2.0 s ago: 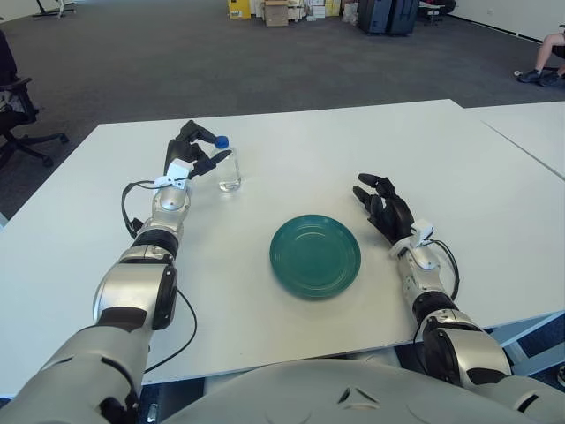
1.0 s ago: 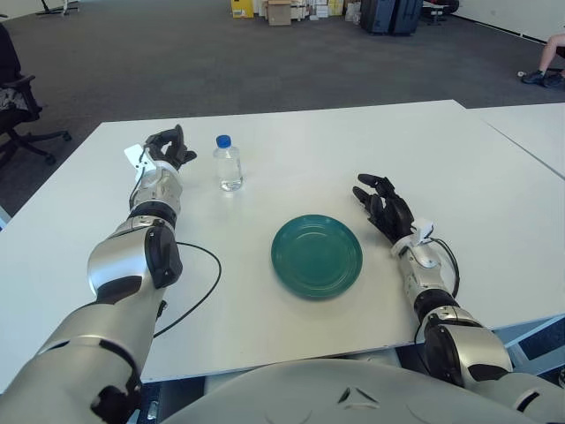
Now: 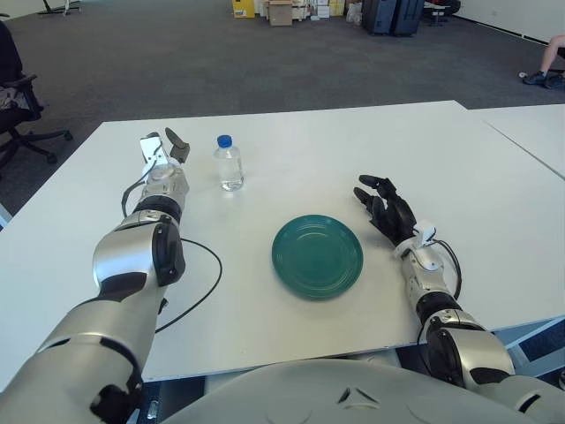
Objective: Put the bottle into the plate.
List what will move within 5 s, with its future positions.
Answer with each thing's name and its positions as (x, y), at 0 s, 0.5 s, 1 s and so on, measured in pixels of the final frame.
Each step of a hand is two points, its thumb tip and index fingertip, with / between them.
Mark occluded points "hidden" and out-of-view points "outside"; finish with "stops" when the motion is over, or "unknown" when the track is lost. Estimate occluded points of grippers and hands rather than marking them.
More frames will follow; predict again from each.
clear water bottle with blue cap: (229, 165) (229, 165) (244, 163) (259, 164) (267, 165) (268, 165) (269, 166) (274, 166) (281, 166) (288, 165) (295, 166)
left robot hand: (167, 129)/(159, 135) (206, 139)/(202, 144) (224, 143)/(229, 150) (229, 149)/(239, 156) (231, 152)/(244, 159) (231, 153)/(246, 160) (234, 153)/(249, 160) (242, 153)/(255, 160) (252, 153)/(264, 161) (263, 153)/(274, 161) (271, 154)/(281, 162)
right robot hand: (355, 188)/(359, 178) (357, 188)/(361, 178) (359, 189)/(364, 178) (364, 190)/(371, 179) (367, 191)/(374, 180) stops

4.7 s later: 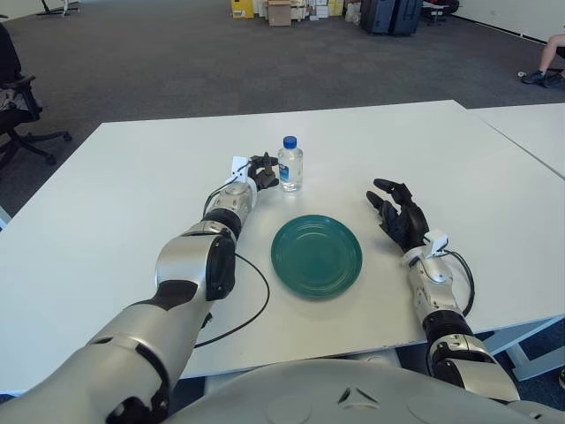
clear water bottle with blue cap: (290, 165) (298, 166) (306, 167) (313, 168) stops
left robot hand: (267, 153)/(277, 162) (274, 154)/(284, 163) (282, 156)/(291, 164) (290, 157)/(298, 165) (295, 162)/(277, 155) (297, 165)/(267, 150) (298, 166)/(267, 149) (300, 167)/(269, 151) (309, 171)/(282, 155) (318, 175)/(294, 159) (325, 178)/(303, 163)

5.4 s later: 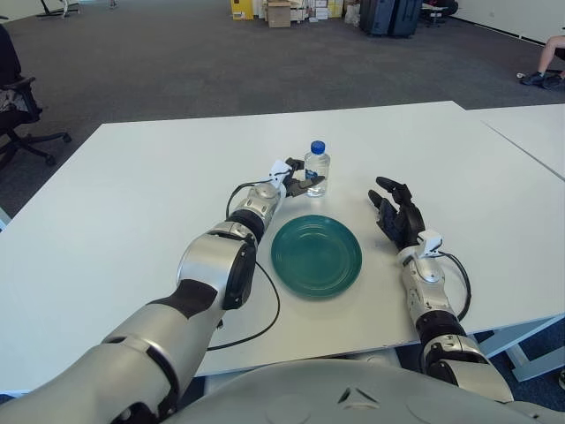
clear water bottle with blue cap: (317, 170) (324, 174) (333, 179) (340, 183) stops
left robot hand: (324, 178)/(305, 164) (330, 182)/(312, 166) (338, 183)/(324, 165) (339, 178)/(333, 165) (331, 168)/(336, 165) (310, 157)/(319, 156) (278, 147)/(283, 144) (252, 149)/(253, 145) (250, 168)/(246, 155) (267, 190)/(266, 173) (273, 191)/(278, 173)
right robot hand: (369, 191)/(377, 178) (369, 190)/(377, 178) (375, 189)/(383, 177) (386, 187)/(396, 175) (390, 186)/(401, 175) (388, 187)/(399, 175) (382, 187)/(393, 175) (377, 187)/(385, 176) (376, 188)/(384, 176) (373, 191)/(383, 174) (359, 191)/(378, 165)

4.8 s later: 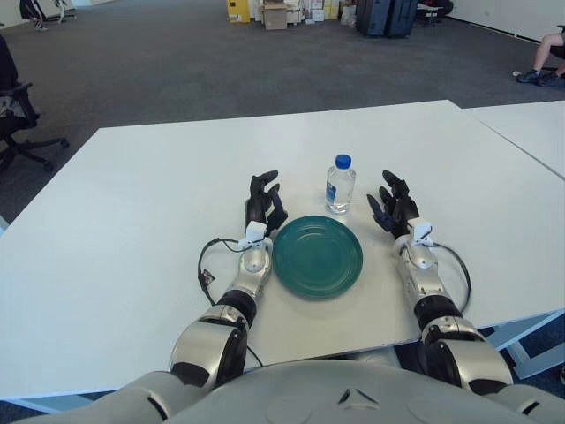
clear water bottle with blue cap: (342, 185) (338, 185) (334, 185) (329, 185) (326, 185) (323, 186) (320, 186) (319, 185) (318, 185) (316, 183) (320, 178)
left robot hand: (273, 191)/(276, 173) (275, 192)/(282, 173) (273, 191)/(281, 173) (272, 189)/(280, 172) (271, 189)/(279, 172) (270, 189)/(278, 172) (269, 189)/(277, 171) (266, 189)/(273, 172) (262, 188)/(268, 172) stops
right robot hand: (368, 195)/(384, 171) (345, 184)/(370, 156) (335, 190)/(357, 159) (325, 197)/(344, 161) (319, 201)/(338, 164) (315, 204)/(336, 167) (312, 207)/(335, 170) (307, 201)/(332, 168) (302, 196)/(329, 166) (303, 191)/(330, 168) (313, 185)/(335, 168)

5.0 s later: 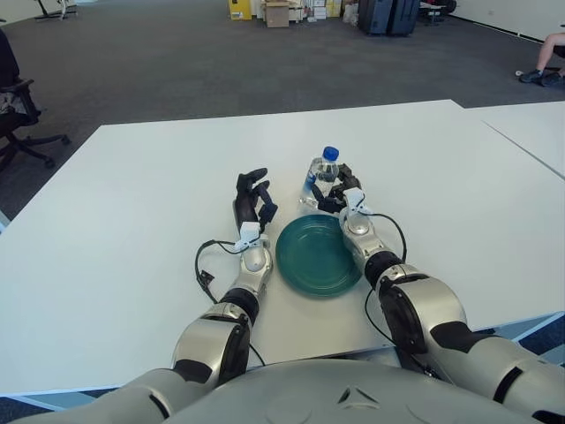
clear water bottle with blue cap: (320, 178) (325, 173) (334, 167) (347, 154) (350, 148) (340, 168) (338, 194) (339, 215) (338, 226) (337, 231) (336, 233)
right robot hand: (313, 185)/(335, 168) (318, 180)/(341, 163) (327, 174)/(351, 158) (340, 162)/(365, 143) (343, 163)/(367, 125) (335, 185)/(352, 137) (335, 212)/(340, 164) (337, 233)/(337, 188) (337, 243)/(333, 200) (337, 250)/(328, 207) (337, 252)/(325, 210)

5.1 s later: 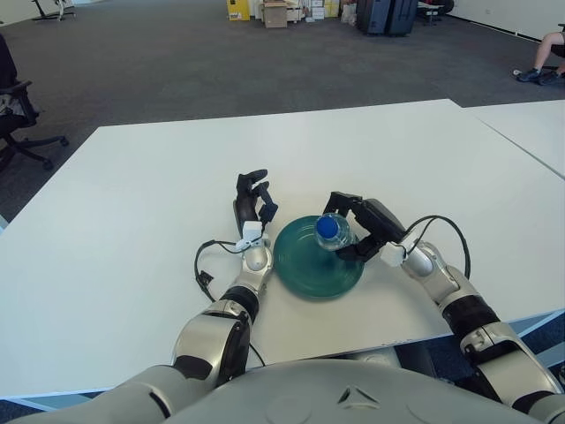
clear water bottle with blue cap: (335, 233) (335, 236) (335, 238) (335, 239) (332, 243) (324, 246) stops
right robot hand: (337, 253)/(325, 210) (338, 256)/(324, 214) (339, 259)/(323, 215) (341, 262)/(322, 216) (341, 263)/(317, 217) (341, 262)/(308, 212) (341, 261)/(304, 202) (349, 236)/(323, 183) (376, 182)/(372, 148) (396, 138)/(410, 120) (391, 136)/(404, 119)

